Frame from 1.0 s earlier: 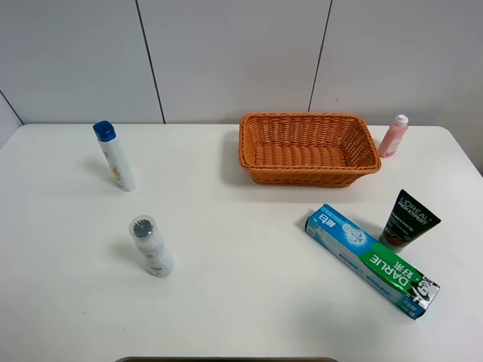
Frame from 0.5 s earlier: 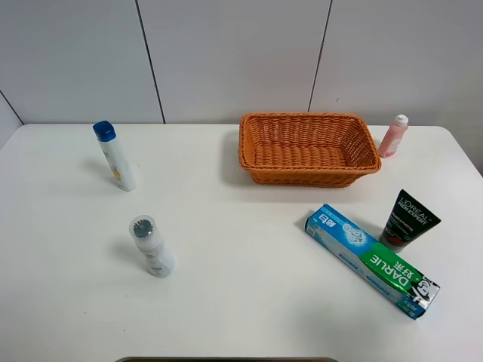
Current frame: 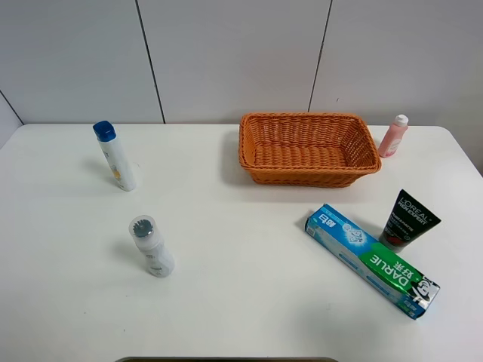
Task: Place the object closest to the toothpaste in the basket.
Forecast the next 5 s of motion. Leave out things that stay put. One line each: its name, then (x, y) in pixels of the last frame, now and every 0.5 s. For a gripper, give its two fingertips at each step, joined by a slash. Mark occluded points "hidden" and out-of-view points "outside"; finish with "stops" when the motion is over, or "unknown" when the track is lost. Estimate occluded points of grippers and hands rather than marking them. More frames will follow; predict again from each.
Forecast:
black robot gripper: outside outside outside outside (410, 143)/(481, 137) (394, 174)/(456, 164) (398, 196)/(454, 181) (400, 206)/(440, 194) (402, 214)/(423, 206) (403, 221)/(411, 215) (402, 217)/(411, 211)

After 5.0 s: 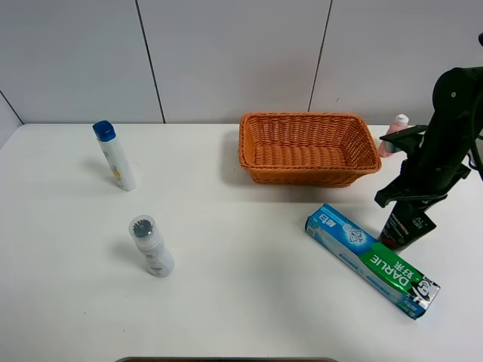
black L'Oreal face wash tube: (405, 224) (403, 173) (401, 122) (364, 121) (341, 140) (333, 143) (326, 140) stops
black robot gripper: (402, 222)/(411, 216) (403, 169)/(411, 163) (404, 115)/(411, 110) (367, 113)/(375, 109) (343, 133)/(352, 130) (338, 126)/(365, 125) (368, 90)/(402, 84) outside outside outside outside

